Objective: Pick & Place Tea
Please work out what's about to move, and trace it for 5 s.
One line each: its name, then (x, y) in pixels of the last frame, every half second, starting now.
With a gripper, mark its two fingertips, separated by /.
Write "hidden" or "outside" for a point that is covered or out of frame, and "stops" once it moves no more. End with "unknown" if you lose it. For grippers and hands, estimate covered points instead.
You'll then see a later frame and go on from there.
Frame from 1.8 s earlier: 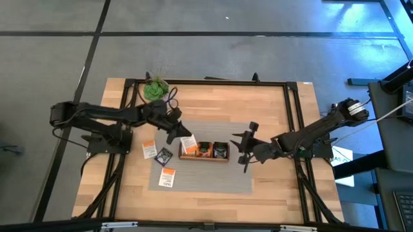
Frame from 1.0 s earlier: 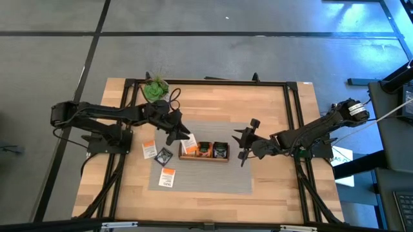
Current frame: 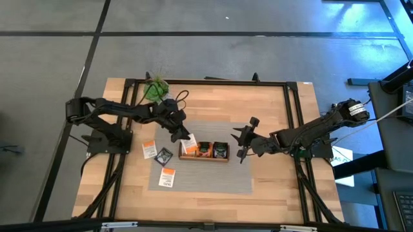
robot's left gripper: (190, 135)/(190, 139) (190, 137)/(190, 140) (191, 137)/(191, 137) (187, 140)/(187, 140) (192, 148)/(192, 148) (192, 150)/(192, 150) (191, 149)/(191, 150) (185, 133)/(185, 136) (185, 154)/(185, 157) (181, 174)/(182, 177) (179, 188)/(180, 191)

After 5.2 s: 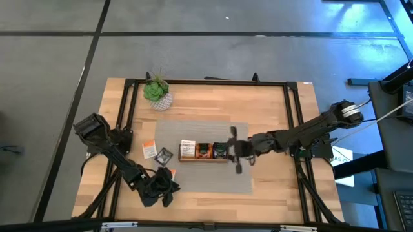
robot's left gripper: (179, 187)/(180, 189) (176, 188)/(176, 191) (164, 180)/(165, 183) (158, 183)/(159, 186) (158, 183)/(160, 186) (161, 178)/(163, 180) (159, 178)/(161, 179) (154, 176)/(156, 178) (154, 173)/(155, 175) (160, 172)/(162, 174) (163, 172)/(165, 173)
robot's right gripper: (216, 155)/(215, 148) (192, 165)/(191, 159) (173, 172)/(171, 166) (169, 177)/(167, 171) (173, 171)/(171, 166) (176, 175)/(174, 170) stops

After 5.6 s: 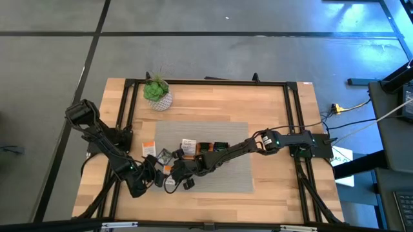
white and orange tea packet: (169, 175) (169, 175) (167, 179) (167, 173) (172, 151) (183, 155) (168, 178) (170, 173) stops
robot's left gripper: (166, 175)/(168, 177) (166, 176)/(168, 177) (166, 178)/(166, 178) (165, 176)/(165, 176) (169, 155)/(169, 155) (183, 155)/(183, 155) (167, 177)/(167, 177) (170, 171)/(170, 171) (170, 170)/(170, 170) (169, 171)/(169, 171) (172, 167)/(172, 167)
robot's right gripper: (175, 174)/(173, 169) (174, 174)/(172, 169) (173, 171)/(172, 166) (176, 165)/(175, 159) (187, 159)/(188, 152) (191, 161)/(191, 154) (194, 169)/(193, 162) (189, 175)/(186, 158) (176, 177)/(174, 160) (176, 172)/(175, 159) (178, 175)/(176, 168)

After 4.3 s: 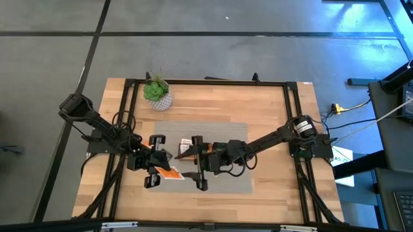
white and orange tea packet: (170, 173) (170, 172) (173, 170) (172, 167) (170, 164) (174, 156) (188, 151) stops
robot's left gripper: (169, 171)/(169, 171) (169, 170)/(169, 170) (173, 167)/(173, 168) (172, 169)/(172, 170) (177, 155)/(177, 163) (169, 145)/(172, 151) (168, 150)/(170, 156) (162, 150)/(164, 156) stops
robot's right gripper: (177, 175)/(175, 158) (176, 171)/(175, 162) (177, 173)/(177, 168) (176, 168)/(176, 168) (174, 163)/(174, 163) (177, 156)/(177, 156) (195, 150)/(195, 150) (193, 150)/(193, 150) (195, 153)/(195, 153) (198, 153)/(198, 152) (197, 143)/(198, 140)

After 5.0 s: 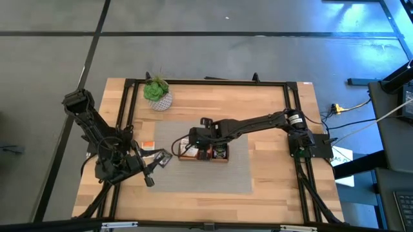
robot's left gripper: (162, 150)/(165, 156) (168, 157)/(170, 163) (172, 155)/(174, 161) (193, 149)/(193, 155) (193, 144)/(192, 149) (192, 148)/(192, 153) (191, 149)/(191, 154) (191, 151)/(191, 156) (191, 153)/(191, 154) (193, 152)/(193, 152) (186, 149)/(186, 149)
robot's right gripper: (197, 143)/(198, 140) (207, 143)/(207, 140) (230, 141)/(230, 139) (233, 140)/(234, 137) (236, 142)/(236, 139) stops

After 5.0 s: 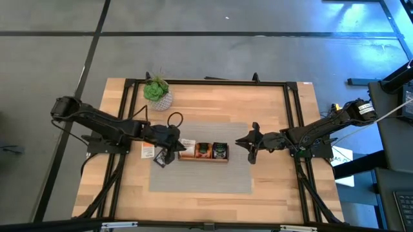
white and orange tea packet: (188, 148) (188, 148) (188, 148) (188, 148) (187, 148) (187, 148) (187, 149) (185, 151) (182, 154) stops
white and orange tea packet: (187, 151) (187, 151) (187, 151) (187, 151) (187, 151) (187, 151) (187, 152) (185, 154) (183, 157) stops
white and orange tea packet: (148, 150) (148, 150) (148, 150) (148, 150) (148, 150) (148, 150) (148, 150) (145, 154) (139, 159) (136, 162) (136, 162)
grey placemat: (201, 157) (201, 157) (201, 157) (201, 157) (201, 157) (201, 157) (201, 157) (199, 159) (197, 162) stops
robot's left gripper: (186, 149)/(186, 149) (187, 151)/(187, 151) (188, 153)/(188, 153) (188, 153)/(188, 153) (184, 151)/(184, 155) (169, 152)/(170, 157) (165, 158)/(166, 163) (161, 167)/(163, 172) (162, 169)/(163, 174) (164, 167)/(165, 171) (166, 168)/(167, 173)
robot's right gripper: (235, 143)/(236, 141) (235, 143)/(236, 141) (235, 143)/(236, 141) (235, 143)/(235, 141) (235, 143)/(235, 141) (235, 143)/(235, 141) (235, 143)/(235, 141) (235, 143)/(235, 141) (229, 154)/(229, 152) (214, 180)/(213, 177) (196, 186)/(196, 184)

